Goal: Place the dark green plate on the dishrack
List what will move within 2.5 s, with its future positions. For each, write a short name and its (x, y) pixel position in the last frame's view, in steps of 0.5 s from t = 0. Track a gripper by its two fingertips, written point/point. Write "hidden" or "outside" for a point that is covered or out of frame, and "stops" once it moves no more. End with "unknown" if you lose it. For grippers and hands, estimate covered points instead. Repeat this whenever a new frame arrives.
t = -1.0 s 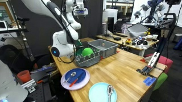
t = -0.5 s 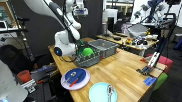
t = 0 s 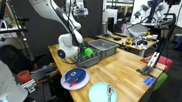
gripper: (84, 48)/(85, 48) (85, 49)/(86, 49) (84, 52)/(85, 52) (79, 51)/(81, 51) (79, 47)/(85, 46) (77, 45)/(84, 43)

